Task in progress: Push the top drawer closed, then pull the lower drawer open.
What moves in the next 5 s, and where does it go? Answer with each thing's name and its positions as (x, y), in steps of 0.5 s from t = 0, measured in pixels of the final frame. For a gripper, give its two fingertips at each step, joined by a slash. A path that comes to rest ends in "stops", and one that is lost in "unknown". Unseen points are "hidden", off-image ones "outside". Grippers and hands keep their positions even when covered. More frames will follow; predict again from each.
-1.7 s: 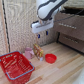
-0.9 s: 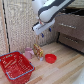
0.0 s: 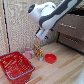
brown fabric drawer: (70, 25) (70, 25) (70, 25) (70, 25) (70, 25) (70, 25) (70, 25) (71, 25) (70, 25) (73, 23) (75, 22)
gripper: (52, 31)/(48, 37) (53, 30)/(50, 37) (53, 27)/(52, 35) (54, 24)/(53, 32) (59, 24)/(58, 32) (63, 24)/(60, 32) (65, 23)/(62, 31) (68, 21)/(65, 29) (66, 24)/(65, 27) (68, 23)/(67, 25) (72, 22)/(72, 23)

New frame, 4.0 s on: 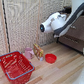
brown fabric drawer: (70, 25) (73, 23) (75, 22) (77, 21) (78, 20) stops
gripper: (66, 24)/(65, 27) (68, 23)/(67, 25) (72, 22)/(72, 23) (75, 21)/(75, 22) (76, 20)/(76, 21) (74, 19)/(72, 23) (75, 21)/(72, 28) (74, 26)/(71, 33) (75, 32)/(72, 38) (74, 38)/(71, 44) (73, 36)/(70, 41)

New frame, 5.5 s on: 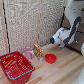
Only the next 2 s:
brown fabric drawer: (73, 40) (73, 40) (73, 40) (71, 41) (69, 42)
gripper: (72, 36)/(69, 41) (71, 37)/(70, 40) (71, 38)/(70, 39) (67, 40)/(66, 40) (61, 42)/(61, 43)

